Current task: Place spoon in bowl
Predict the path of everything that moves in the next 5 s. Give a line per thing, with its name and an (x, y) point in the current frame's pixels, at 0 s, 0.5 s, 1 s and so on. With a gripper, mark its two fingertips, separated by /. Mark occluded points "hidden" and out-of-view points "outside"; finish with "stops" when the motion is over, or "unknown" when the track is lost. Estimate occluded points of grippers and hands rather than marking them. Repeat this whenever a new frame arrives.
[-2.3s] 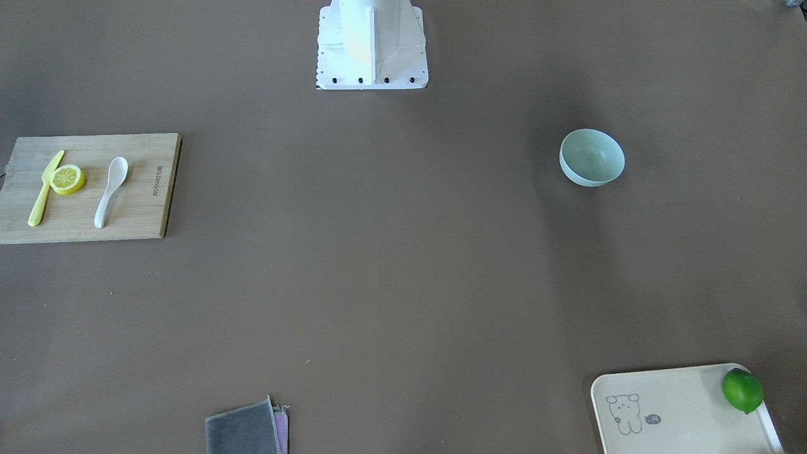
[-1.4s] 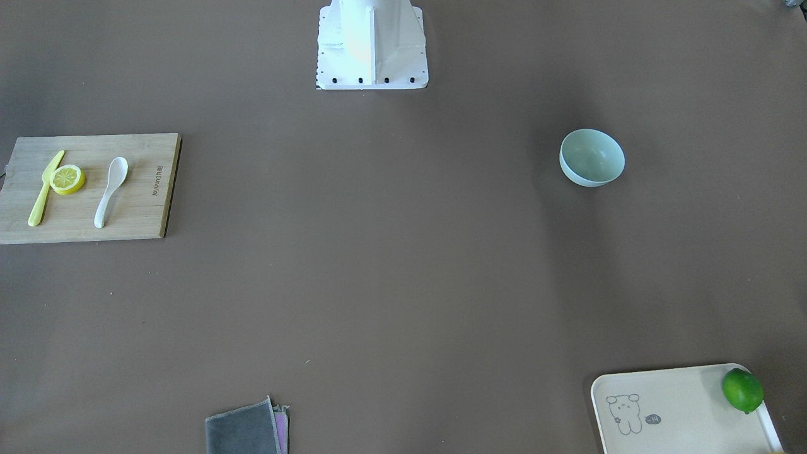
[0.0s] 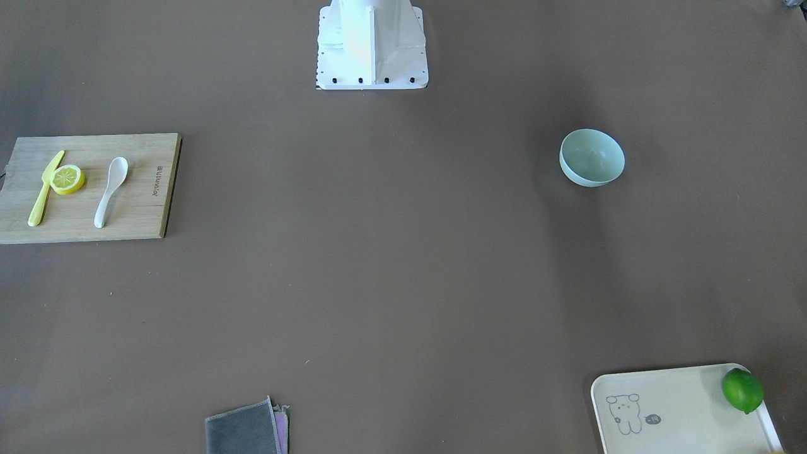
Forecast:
pale green bowl: (591, 158) (591, 158) (591, 158) (591, 158) (591, 158) (591, 158) (591, 158) (579, 160) (562, 163) (535, 172) (483, 195)
robot's left gripper: outside outside outside outside/(762, 167) (712, 190)/(674, 174) (640, 187)/(606, 176) (625, 182)/(591, 171) (610, 180)/(588, 173) (594, 174)/(593, 174) (553, 188)/(552, 188) (485, 217)/(483, 217)
robot's right gripper: outside outside outside outside outside outside outside outside outside (29, 196)/outside (79, 204)/(29, 203)

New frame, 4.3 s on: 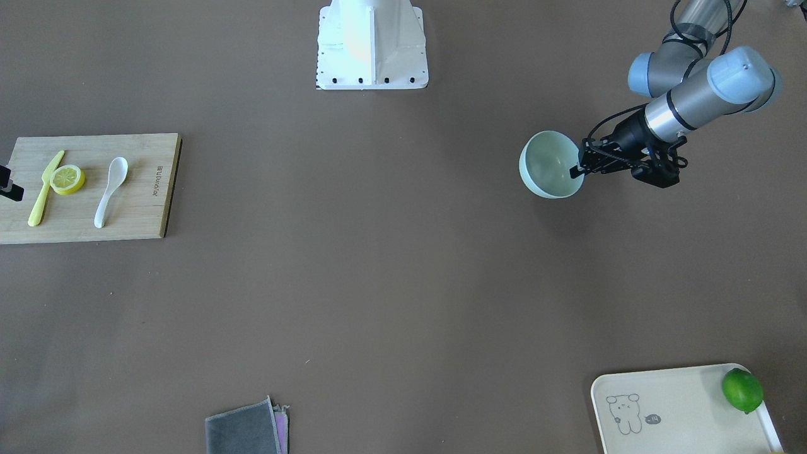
pale green bowl: (551, 165) (499, 188) (447, 210) (396, 232) stops
robot's left gripper: (569, 179)/(568, 178) (509, 212)/(507, 211) (440, 229)/(438, 229) (422, 240)/(420, 240) (424, 236)/(411, 235) (450, 237)/(407, 235) (475, 253)/(430, 250) (479, 256)/(433, 252) stops
robot's right gripper: (15, 194)/outside (67, 202)/(17, 203) (87, 208)/(36, 205) (87, 209)/(36, 205) (87, 209)/(36, 205) (97, 212)/(46, 207) (107, 214)/(57, 208) (116, 207)/(69, 201) (125, 202)/(81, 196) (127, 204)/(82, 199) (124, 206)/(90, 200)

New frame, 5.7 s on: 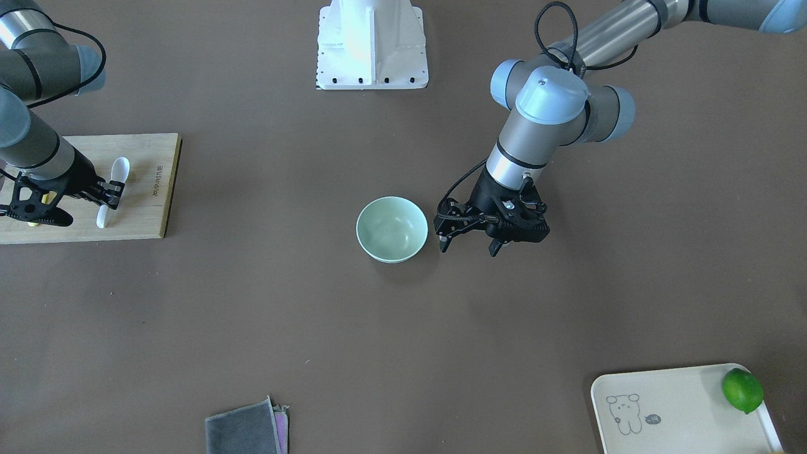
white spoon: (113, 189) (138, 192) (162, 196) (205, 205) (297, 229) (359, 242) (375, 238) (390, 235) (391, 239) (391, 244) (391, 246)
robot's left gripper: (485, 257)/(439, 253) (501, 265)/(454, 259) (584, 295)/(531, 282) (666, 298)/(611, 290) (718, 294)/(663, 288) (728, 294)/(673, 290) (728, 296)/(673, 292) (727, 298)/(673, 295) (726, 298)/(672, 294) (777, 289)/(719, 281) outside
robot's right gripper: (118, 204)/(109, 203) (134, 199)/(126, 199) (171, 214)/(162, 214) (238, 238)/(229, 238) (321, 265)/(311, 265) (377, 258)/(367, 258) (389, 254)/(379, 254) (399, 255)/(390, 256) (421, 252)/(378, 255) (356, 224)/(300, 227) (151, 209)/(90, 218)

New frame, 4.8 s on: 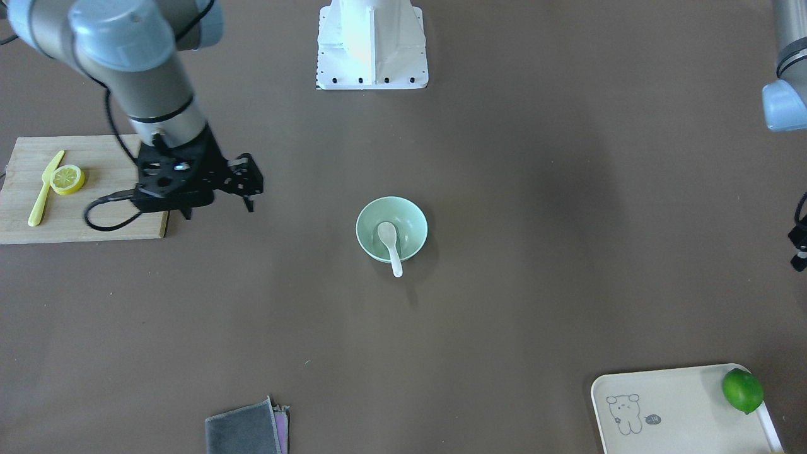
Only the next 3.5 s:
robot's left gripper: outside/(793, 270) outside outside outside stops
robot's right gripper: (253, 212)/(195, 218) (65, 208)/(2, 218) outside outside outside outside stops

